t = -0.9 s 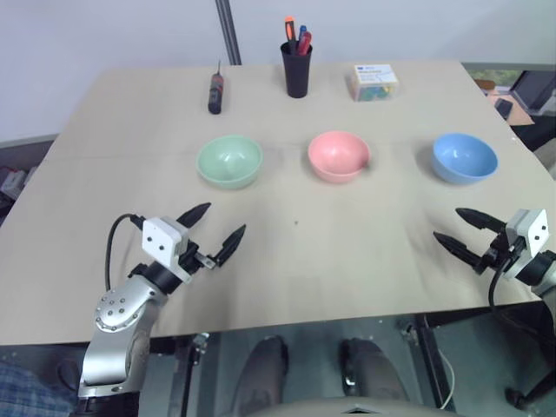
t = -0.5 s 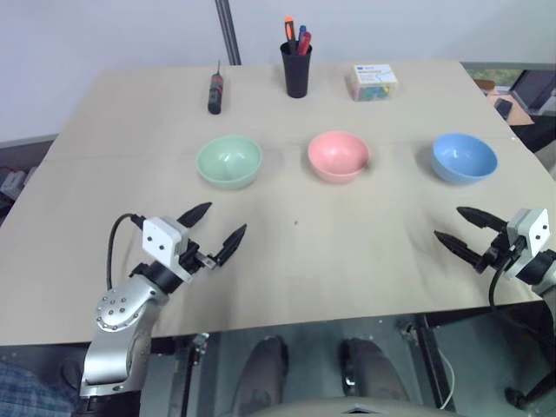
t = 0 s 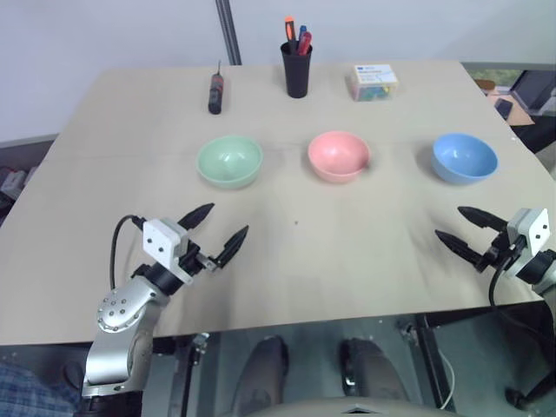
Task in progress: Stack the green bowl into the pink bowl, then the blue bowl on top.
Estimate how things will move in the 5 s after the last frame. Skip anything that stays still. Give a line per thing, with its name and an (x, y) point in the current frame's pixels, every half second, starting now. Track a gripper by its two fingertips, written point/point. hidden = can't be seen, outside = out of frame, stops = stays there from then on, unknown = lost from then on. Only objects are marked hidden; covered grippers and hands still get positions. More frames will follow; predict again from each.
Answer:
pink bowl: (338, 156) (338, 156) (338, 156) (337, 156) (338, 178) (340, 204) (341, 215) stops
green bowl: (229, 162) (229, 162) (229, 162) (229, 162) (229, 162) (229, 162) (229, 162) (229, 162) (229, 161) (235, 162) (280, 173)
left gripper: (215, 203)/(248, 225) (221, 203)/(252, 227) (222, 199)/(253, 224) (219, 197)/(253, 222) (220, 193)/(254, 218) (222, 188)/(255, 214) (225, 180)/(256, 205) (219, 167)/(250, 189) (222, 164)/(247, 184) (249, 176)/(262, 190) (288, 192)/(298, 205)
right gripper: (458, 208)/(434, 230) (400, 166)/(382, 196) (345, 154)/(333, 182) (330, 167)/(324, 185) (328, 194)/(325, 212) (327, 223)/(327, 245) (338, 208)/(334, 246) (400, 192)/(388, 234) (437, 188)/(420, 230) stops

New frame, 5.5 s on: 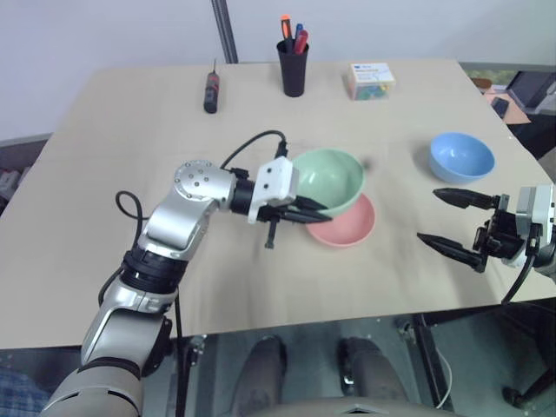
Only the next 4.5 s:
green bowl: (325, 183) (343, 205) (341, 210) stops
blue bowl: (464, 158) (464, 158) (464, 158) (462, 157) (462, 155) (455, 159) (379, 143) (342, 206) stops
left gripper: (328, 208)/(333, 219) (341, 204)/(339, 233) (304, 166)/(313, 206) (249, 179)/(261, 218) (226, 188)/(239, 228) (228, 189)/(241, 231) (227, 183)/(240, 224) (235, 182)/(246, 223) (223, 188)/(242, 221) (214, 198)/(237, 224)
right gripper: (433, 191)/(416, 234) (434, 191)/(418, 234) (438, 180)/(418, 219) (451, 152)/(426, 181) (445, 169)/(425, 185) (436, 169)/(426, 175) (374, 169)/(361, 181) (333, 214)/(335, 233) (398, 193)/(393, 214) (443, 192)/(434, 213)

